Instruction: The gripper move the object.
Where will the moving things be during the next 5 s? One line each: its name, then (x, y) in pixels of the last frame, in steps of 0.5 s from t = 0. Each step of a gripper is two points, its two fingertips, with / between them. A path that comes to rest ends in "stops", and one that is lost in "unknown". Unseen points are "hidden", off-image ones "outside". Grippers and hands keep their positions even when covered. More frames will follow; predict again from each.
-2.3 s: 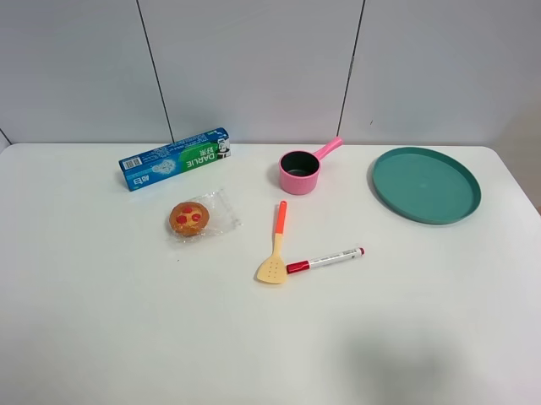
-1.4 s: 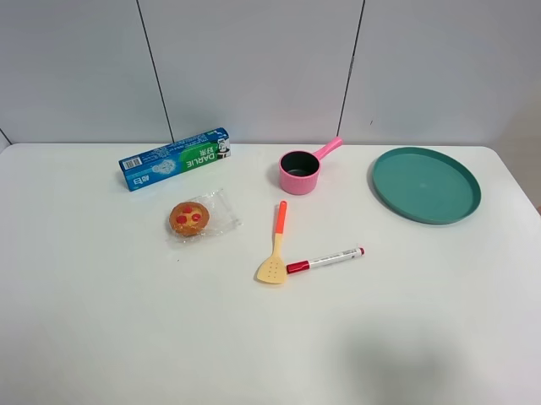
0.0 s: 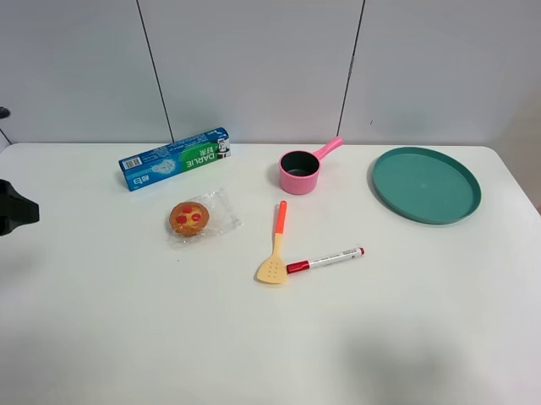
plastic-wrapped pastry with red dots: (198, 218) (198, 218) (198, 218) (198, 218) (198, 218) (199, 218) (202, 219) (200, 216) (203, 188) (239, 136) (276, 97)
black robot gripper: (38, 220)/(37, 205) (90, 218)/(93, 203) (142, 215)/(150, 201) (194, 213)/(206, 199) (195, 223)/(209, 206) (194, 235)/(210, 212) (195, 237)/(211, 216) (199, 231)/(206, 218) (198, 204)/(206, 191) (234, 152)/(242, 138) (273, 108)/(280, 93)

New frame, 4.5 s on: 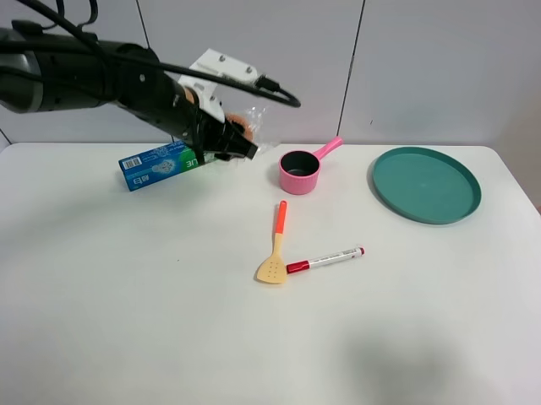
plastic-wrapped pastry with red dots: (241, 133) (278, 97) (295, 113) (298, 137) (306, 149) (311, 152) stops
black robot gripper: (236, 149)/(243, 136) (275, 108)/(282, 94) (292, 127)/(299, 112) (295, 152)/(303, 138) (302, 165)/(309, 150) (306, 168)/(314, 154) (306, 170)/(314, 156) (310, 174)/(321, 152) (317, 164)/(329, 143) (317, 135)/(327, 115) (273, 92)/(281, 73)

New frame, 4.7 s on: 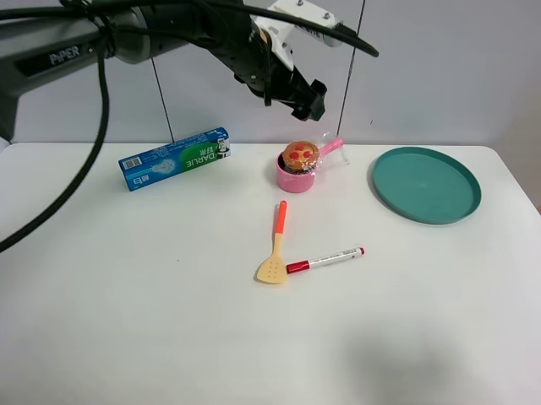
black robot gripper: (315, 121)/(325, 100) (231, 80)/(238, 62) (114, 77)/(120, 61) outside outside outside outside outside outside outside outside

